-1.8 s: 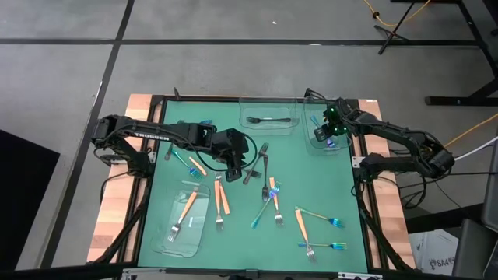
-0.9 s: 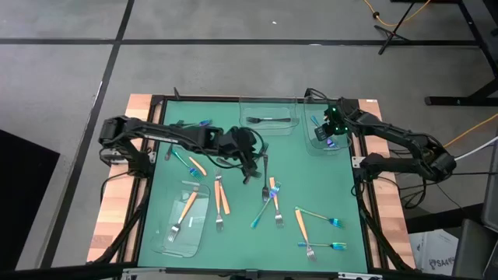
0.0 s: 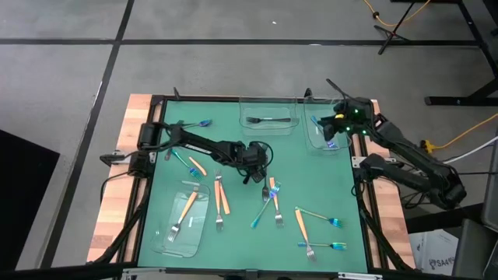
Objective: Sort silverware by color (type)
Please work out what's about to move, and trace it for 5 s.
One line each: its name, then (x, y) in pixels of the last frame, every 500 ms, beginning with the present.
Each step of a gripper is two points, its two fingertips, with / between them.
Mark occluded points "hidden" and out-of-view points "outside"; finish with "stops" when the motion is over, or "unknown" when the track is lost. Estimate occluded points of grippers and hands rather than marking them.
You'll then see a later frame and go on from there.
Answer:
gray metal fork: (256, 163) (256, 163) (255, 163) (253, 160) (256, 153) (266, 140) (279, 126) (281, 122) stops
robot's left gripper: (256, 161)/(259, 164) (255, 161)/(258, 165) (254, 162)/(257, 165) (256, 163)/(256, 163) (259, 158)/(259, 158) (265, 139)/(265, 139) (278, 130)/(278, 130) (280, 124)/(280, 124) stops
robot's right gripper: (317, 123)/(320, 120) (304, 129)/(306, 125) (299, 145)/(301, 140) (299, 146)/(300, 141) (299, 146)/(300, 141) (297, 140)/(299, 135) (288, 138)/(289, 134) (277, 139)/(277, 134) (274, 131)/(275, 127) stops

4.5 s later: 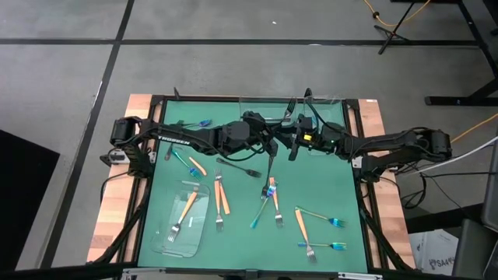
gray metal fork: (282, 120) (281, 121) (281, 121) (281, 122) (281, 121) (282, 109) (284, 94) (278, 105) (272, 116) (269, 123) (268, 126)
robot's left gripper: (281, 125)/(281, 125) (281, 125)/(281, 125) (281, 126)/(281, 126) (279, 125)/(282, 128) (275, 125)/(278, 128) (241, 120)/(243, 124) (228, 124)/(230, 127) stops
robot's right gripper: (272, 131)/(273, 127) (272, 129)/(273, 129) (273, 129)/(273, 129) (273, 129)/(273, 129) (275, 128)/(275, 128) (280, 114)/(280, 114) (283, 95)/(283, 95) (276, 111)/(276, 111) (275, 119)/(275, 119) (275, 124)/(275, 124) (274, 124)/(275, 124)

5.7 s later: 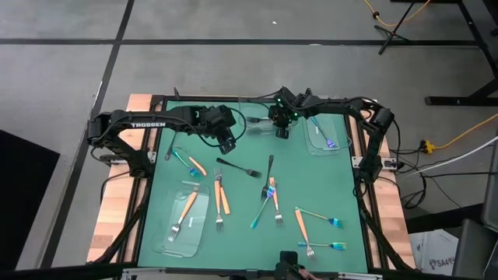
black fork: (239, 167) (239, 167) (239, 167) (239, 167) (239, 167) (239, 167) (240, 168) (250, 166) (265, 162) (276, 149) (285, 130)
robot's left gripper: (229, 131)/(232, 134) (235, 135)/(236, 138) (246, 148)/(247, 152) (246, 155)/(247, 159) (244, 167)/(245, 171) (243, 168)/(243, 172) (243, 169)/(243, 169) (256, 166)/(256, 166) (268, 162)/(268, 163) (280, 145)/(280, 145) (288, 125)/(288, 125)
robot's right gripper: (274, 124)/(274, 122) (277, 119)/(277, 117) (286, 132)/(286, 129) (293, 157)/(293, 154) (284, 154)/(284, 151) (284, 154)/(284, 151) (295, 155)/(295, 152) (302, 151)/(302, 148) (303, 149)/(304, 146) (305, 141)/(306, 139) (298, 134)/(300, 131)

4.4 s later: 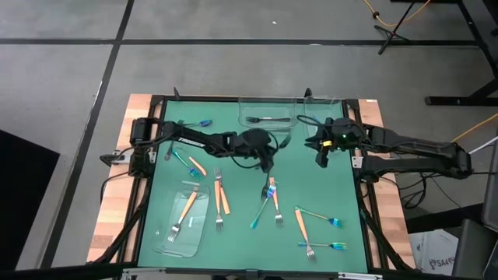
black fork: (274, 152) (283, 134) (287, 123) (286, 120) (286, 119) (286, 118) (287, 119) (286, 115) (285, 107) (282, 102) (276, 106)
robot's left gripper: (277, 150)/(277, 151) (287, 127)/(287, 128) (288, 119)/(288, 120) (287, 117)/(287, 117) (287, 116)/(287, 117) (286, 116)/(287, 116) (287, 117)/(289, 120) (285, 122)/(287, 125) (263, 129)/(265, 133) (250, 133)/(252, 136) (246, 136)/(247, 140)
robot's right gripper: (305, 144)/(306, 141) (300, 136)/(301, 133) (289, 130)/(290, 127) (283, 126)/(284, 124) (281, 123)/(281, 121) (282, 121)/(282, 121) (282, 120)/(282, 120) (290, 118)/(290, 118) (289, 109)/(289, 109) (280, 105)/(280, 105) (270, 104)/(270, 104)

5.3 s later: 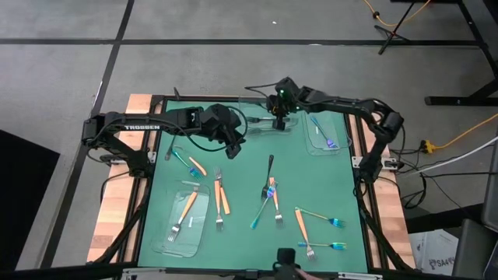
black fork: (273, 108) (269, 117) (268, 120) stops
robot's left gripper: (244, 137)/(245, 141) (242, 138)/(244, 142) (240, 140)/(242, 143) (240, 139)/(242, 143) (233, 139)/(233, 144) (209, 137)/(209, 141) (195, 149)/(195, 153) (190, 154)/(188, 157) (191, 152)/(189, 156) (194, 151)/(193, 155) (195, 151)/(194, 155)
robot's right gripper: (268, 111)/(268, 111) (269, 120)/(269, 120) (269, 121)/(269, 121) (269, 122)/(269, 120) (272, 114)/(273, 111) (271, 116)/(271, 114) (265, 126)/(265, 123) (263, 130)/(263, 127) stops

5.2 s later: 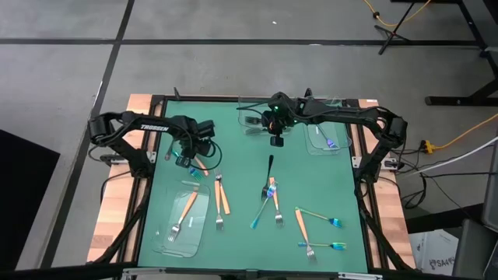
wooden-handled fork: (194, 157) (195, 154) (205, 150) (214, 137) (209, 161) (205, 186) (201, 199) (197, 210) (194, 215) stops
robot's left gripper: (195, 153)/(193, 156) (194, 154)/(193, 156) (200, 151)/(200, 152) (211, 142)/(211, 142) (215, 163)/(215, 163) (204, 197)/(204, 197) (197, 217)/(197, 217) (190, 220)/(190, 220) (185, 217)/(185, 217) (181, 218)/(181, 218) (180, 218)/(181, 218)
robot's right gripper: (263, 130)/(263, 127) (267, 128)/(267, 125) (283, 128)/(284, 125) (293, 135)/(293, 132) (296, 149)/(295, 146) (295, 155)/(294, 152) (295, 155)/(294, 152) (295, 155)/(294, 152) (294, 160)/(293, 156) stops

